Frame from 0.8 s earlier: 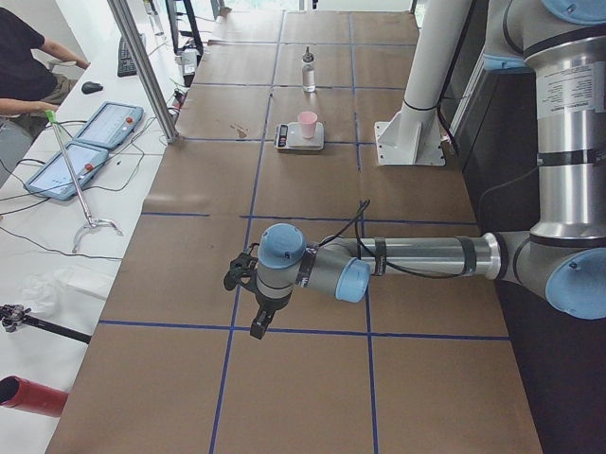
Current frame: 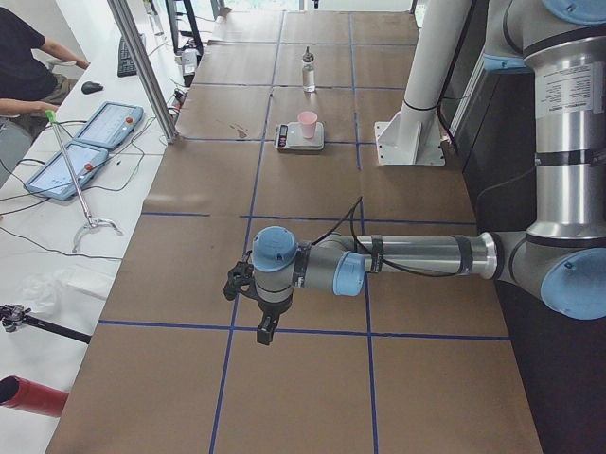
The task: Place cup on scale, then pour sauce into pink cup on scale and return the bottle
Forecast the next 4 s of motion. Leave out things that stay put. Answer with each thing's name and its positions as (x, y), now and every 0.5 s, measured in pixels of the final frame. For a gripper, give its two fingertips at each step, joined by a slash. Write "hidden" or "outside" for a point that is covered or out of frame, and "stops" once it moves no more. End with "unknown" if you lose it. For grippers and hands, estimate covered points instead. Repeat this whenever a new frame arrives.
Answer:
robot's left gripper: (269, 338)/(282, 306) (269, 338)/(282, 306) (266, 333)/(275, 300) (257, 324)/(268, 292) (252, 318)/(263, 287) stops
robot's right gripper: (316, 6)/outside (316, 6)/outside (314, 5)/outside (310, 5)/outside (310, 4)/outside (309, 4)/outside (306, 2)/outside outside outside

